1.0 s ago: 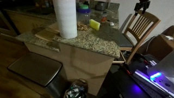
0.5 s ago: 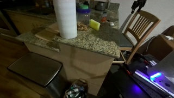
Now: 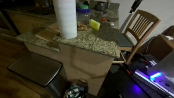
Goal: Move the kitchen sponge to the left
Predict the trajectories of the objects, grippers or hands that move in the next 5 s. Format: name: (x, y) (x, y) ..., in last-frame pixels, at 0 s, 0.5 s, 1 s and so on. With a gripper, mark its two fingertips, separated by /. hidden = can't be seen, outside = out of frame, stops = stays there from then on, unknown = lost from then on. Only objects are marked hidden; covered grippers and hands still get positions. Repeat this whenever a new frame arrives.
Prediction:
gripper: (133, 11)/(131, 13) (136, 7)/(134, 9) outside outside outside (123, 8)/(133, 8) (122, 7)/(129, 6) (119, 4)/(121, 4) (122, 5)/(124, 5) (120, 1)/(120, 2) (121, 1)/(119, 2)

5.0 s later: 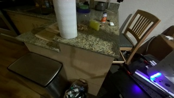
yellow kitchen sponge: (95, 25) (95, 25) (95, 25) (95, 25) (95, 25) (95, 25) (103, 23) (115, 20) (116, 27) (109, 35) (106, 37)
gripper: (121, 1)/(119, 2) (114, 6)/(109, 8) (105, 16)/(100, 17) (103, 22)/(98, 24) (99, 27)/(95, 29) (98, 28)/(96, 29) (102, 28)/(102, 28) (120, 22)/(120, 22) (123, 26)/(124, 26) (117, 38)/(118, 38) (113, 38)/(113, 37)

